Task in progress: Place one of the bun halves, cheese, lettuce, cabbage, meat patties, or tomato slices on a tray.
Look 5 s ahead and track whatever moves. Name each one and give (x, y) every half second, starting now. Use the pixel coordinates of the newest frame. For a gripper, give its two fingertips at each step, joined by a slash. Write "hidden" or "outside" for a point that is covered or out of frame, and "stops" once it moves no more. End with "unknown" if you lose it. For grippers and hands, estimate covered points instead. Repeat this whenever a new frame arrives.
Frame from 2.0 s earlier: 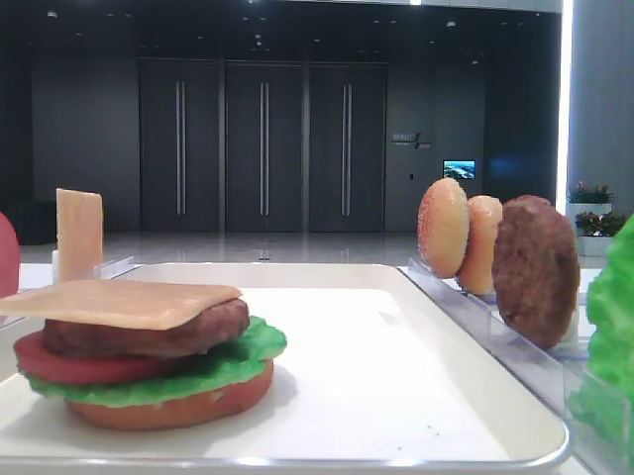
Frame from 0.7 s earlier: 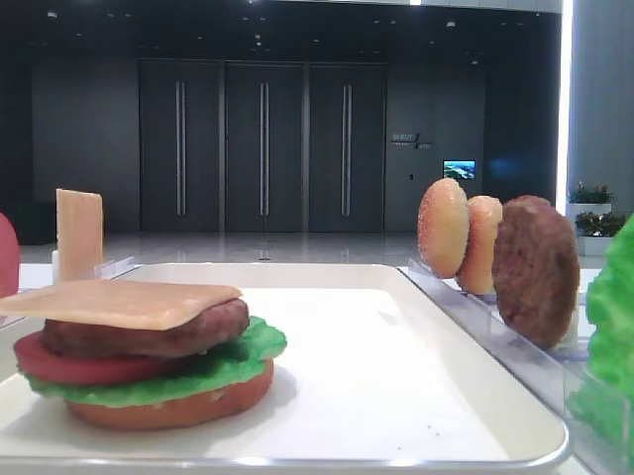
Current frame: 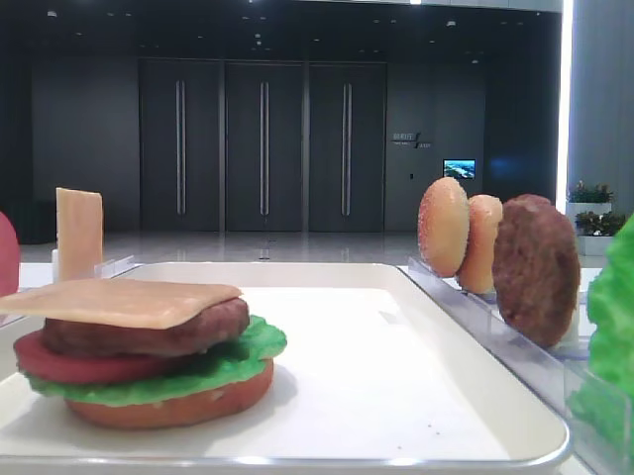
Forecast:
sesame top bun: (443, 228) (443, 228) (443, 228) (443, 228) (443, 228) (443, 228) (440, 227) (436, 226) (441, 206) (450, 174) (464, 140)
robot's right gripper: outside outside (532, 22)/(571, 29) (448, 93)/(488, 101) (416, 138)/(465, 146) (407, 176)/(454, 183) (408, 198)/(454, 203) (413, 198)/(447, 202) (425, 199)/(442, 200) (432, 189)/(450, 190) (448, 104)/(466, 107)

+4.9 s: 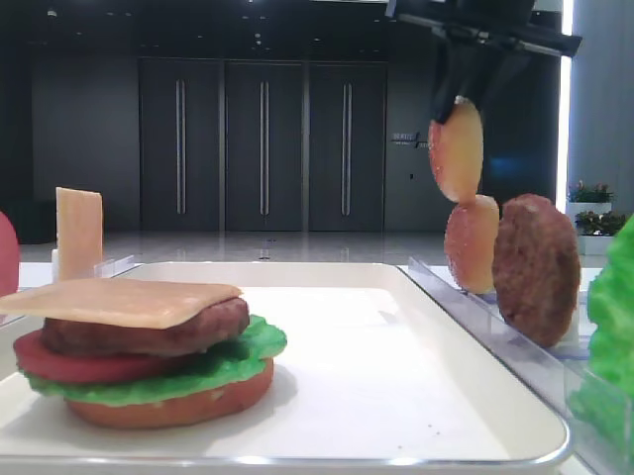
sesame top bun: (457, 150) (488, 108) (488, 23) (569, 0) (433, 22) (237, 50) (90, 89) (84, 142) (0, 122) (38, 150) (38, 154)
robot's right gripper: (442, 127)/(459, 129) (468, 70)/(487, 73) outside outside outside outside (135, 21)/(157, 65) (149, 74)/(170, 113) (35, 44)/(61, 86) (81, 79)/(102, 117) (86, 74)/(106, 113)

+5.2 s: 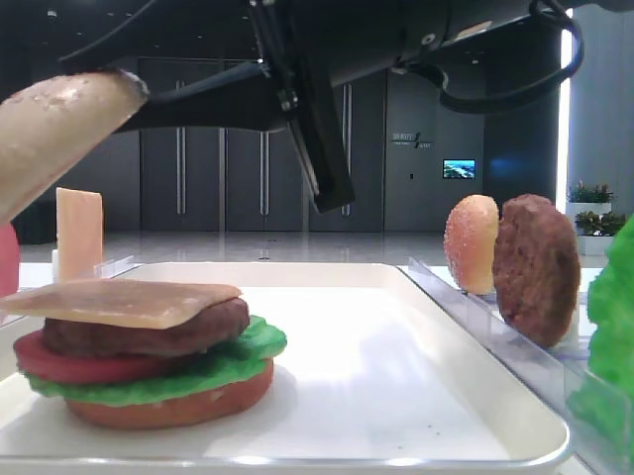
sesame top bun: (38, 155) (58, 161) (82, 163) (89, 169) (81, 165) (64, 159) (58, 195) (62, 200) (72, 223) (80, 227) (99, 237)
robot's right gripper: (85, 80)/(106, 119) (95, 82)/(116, 120) (127, 91)/(146, 126) (129, 97)/(148, 132) (130, 98)/(149, 133) (114, 89)/(132, 126) (111, 119)/(129, 156) (111, 120)/(129, 156) (120, 146)/(138, 180) (126, 151)/(144, 184) (146, 164)/(169, 204)

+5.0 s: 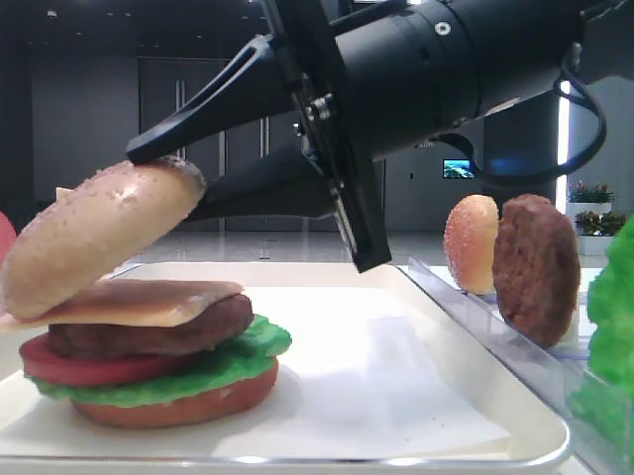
sesame top bun: (99, 237) (117, 252) (135, 267) stops
robot's right gripper: (146, 164)/(169, 204) (159, 168)/(203, 238) (200, 193)/(259, 256) (240, 88)/(298, 152) outside outside stops

